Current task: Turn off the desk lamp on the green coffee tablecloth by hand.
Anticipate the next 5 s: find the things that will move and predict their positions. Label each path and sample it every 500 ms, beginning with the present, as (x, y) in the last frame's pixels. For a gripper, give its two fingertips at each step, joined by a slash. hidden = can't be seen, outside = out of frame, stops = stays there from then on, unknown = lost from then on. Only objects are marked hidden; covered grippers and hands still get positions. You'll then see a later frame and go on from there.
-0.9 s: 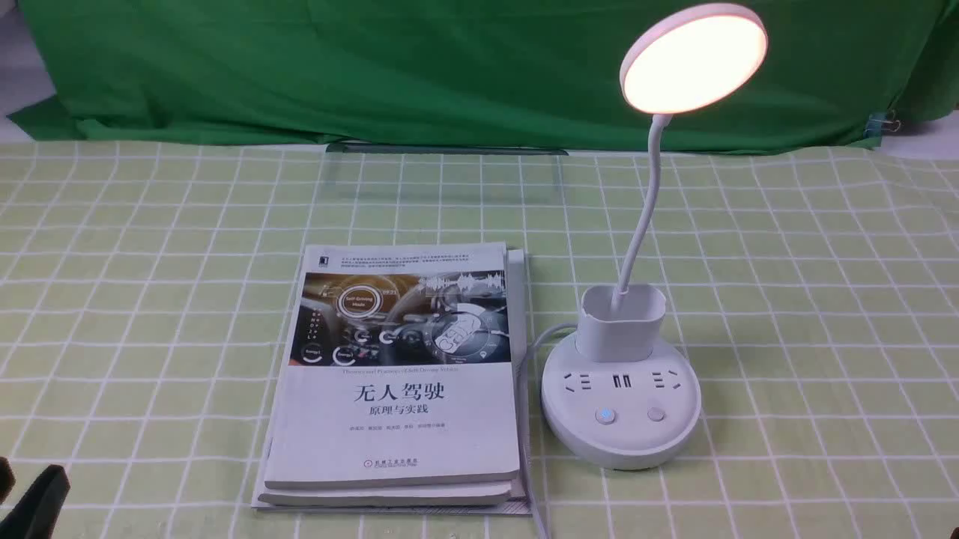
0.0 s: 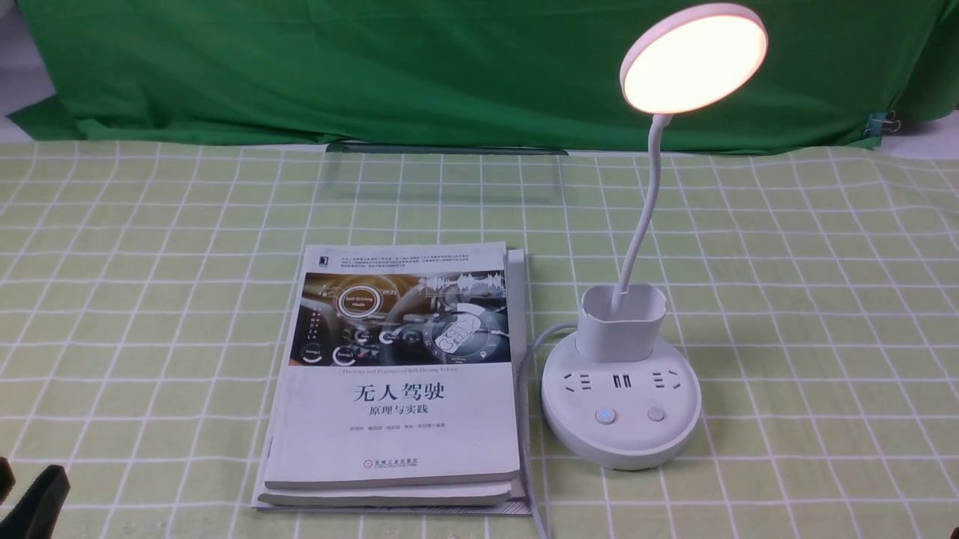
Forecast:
robot's right gripper: outside outside outside (943, 392)/(950, 391) (687, 385)/(692, 382) (643, 363)/(647, 361) (648, 371)/(653, 369) (663, 351)/(667, 350) (654, 355)/(659, 353) (653, 349)/(658, 348) (657, 367)/(661, 366)

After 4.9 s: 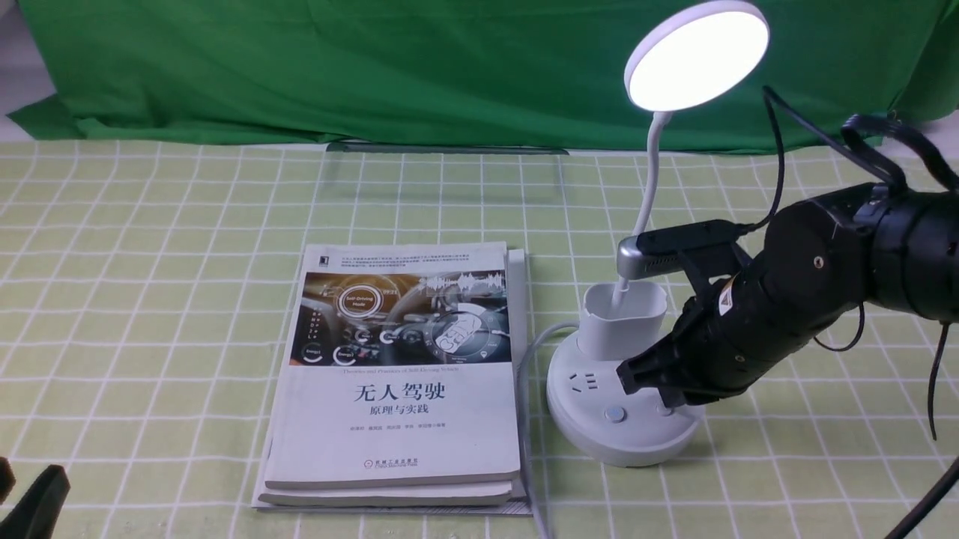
robot's right gripper: (657, 354)/(661, 352) (658, 364)/(663, 363) (650, 367)/(655, 366) (654, 343)/(658, 342) (647, 370)/(651, 368) (654, 340)/(659, 338) (782, 375)/(787, 372) (892, 341)/(899, 338) outside outside outside

